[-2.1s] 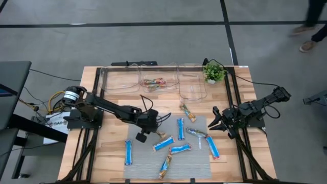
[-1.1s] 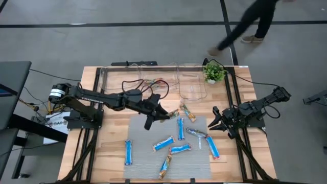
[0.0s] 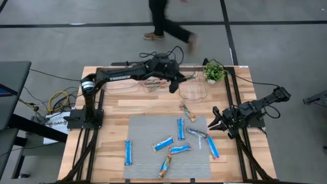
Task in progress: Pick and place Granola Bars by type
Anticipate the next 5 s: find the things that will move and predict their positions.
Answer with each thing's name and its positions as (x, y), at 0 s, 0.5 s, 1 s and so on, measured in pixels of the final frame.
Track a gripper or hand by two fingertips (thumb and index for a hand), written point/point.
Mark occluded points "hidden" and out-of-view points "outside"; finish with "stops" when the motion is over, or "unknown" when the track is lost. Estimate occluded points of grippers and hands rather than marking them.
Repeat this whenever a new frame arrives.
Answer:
green and gold granola bar: (188, 78) (189, 91) (190, 97) stops
passer-by's hand: (182, 2)/(185, 3) (111, 13)/(116, 17) (37, 31)/(42, 35) outside outside outside outside outside outside outside outside
robot's left gripper: (186, 78)/(186, 80) (190, 86)/(190, 88) (190, 86)/(190, 88) (193, 86)/(193, 88) (183, 88)/(183, 90) (156, 105)/(157, 107) (131, 125)/(132, 126) (125, 136)/(126, 137) (123, 149)/(125, 149) (124, 154)/(127, 154) (125, 152)/(130, 153)

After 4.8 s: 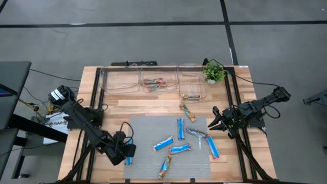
blue granola bar: (128, 152) (129, 152) (131, 151) (133, 152) (134, 150) (136, 145) (142, 131) (147, 112) (146, 89) (133, 79) (121, 71)
robot's left gripper: (125, 152)/(130, 152) (126, 154)/(131, 155) (127, 151)/(132, 152) (130, 153)/(134, 154) (133, 150)/(134, 150) (136, 146)/(137, 146) (143, 130)/(144, 130) (149, 111)/(151, 111) (147, 88)/(148, 89) (135, 76)/(136, 77) (123, 73)/(125, 73)

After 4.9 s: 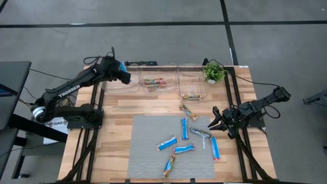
blue granola bar: (122, 71) (118, 71) (119, 75) (120, 79) (121, 82) stops
robot's left gripper: (124, 73)/(126, 73) (118, 72)/(119, 73) (116, 79)/(117, 80) (116, 79)/(118, 80) (122, 78)/(125, 80) (141, 85)/(141, 88) (140, 120)/(137, 123) (142, 139)/(140, 143) (153, 149)/(152, 152) (165, 139)/(165, 143) (164, 135)/(165, 139)

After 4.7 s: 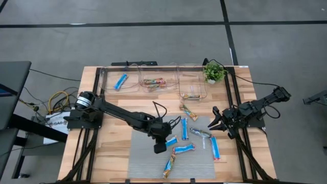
blue granola bar: (167, 144) hidden hidden hidden (167, 143) (167, 143) (167, 143) (167, 142) (173, 128) (180, 108) (183, 87)
robot's left gripper: (166, 138)/(166, 142) (164, 135)/(165, 139) (166, 148)/(167, 152) (168, 142)/(168, 149) (165, 138)/(166, 144) (166, 139)/(166, 145) (167, 142)/(167, 148) (166, 143)/(166, 144) (171, 132)/(172, 134) (181, 108)/(181, 110) (182, 88)/(183, 89)

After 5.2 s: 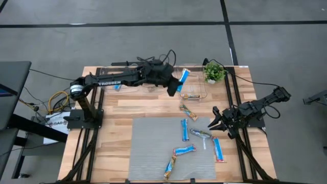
blue granola bar: (182, 80) (184, 77) (186, 79) (187, 83) (189, 88) (190, 91) stops
robot's left gripper: (182, 82)/(182, 83) (179, 77)/(180, 78) (189, 78)/(189, 80) (190, 85)/(190, 86) (191, 85)/(191, 88) (191, 84)/(191, 89) (187, 83)/(187, 88) (172, 106)/(173, 110) (144, 121)/(144, 125) (132, 122)/(131, 125) (129, 118)/(127, 122)

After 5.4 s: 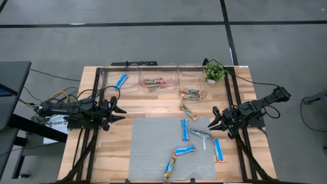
robot's right gripper: (209, 129)/(208, 128) (209, 129)/(208, 128) (209, 129)/(208, 128) (209, 129)/(208, 128) (209, 129)/(208, 128) (209, 122)/(208, 121) (199, 110)/(199, 109) (192, 107)/(193, 105) (189, 112)/(192, 106) (188, 115)/(191, 109) (188, 115)/(191, 110)

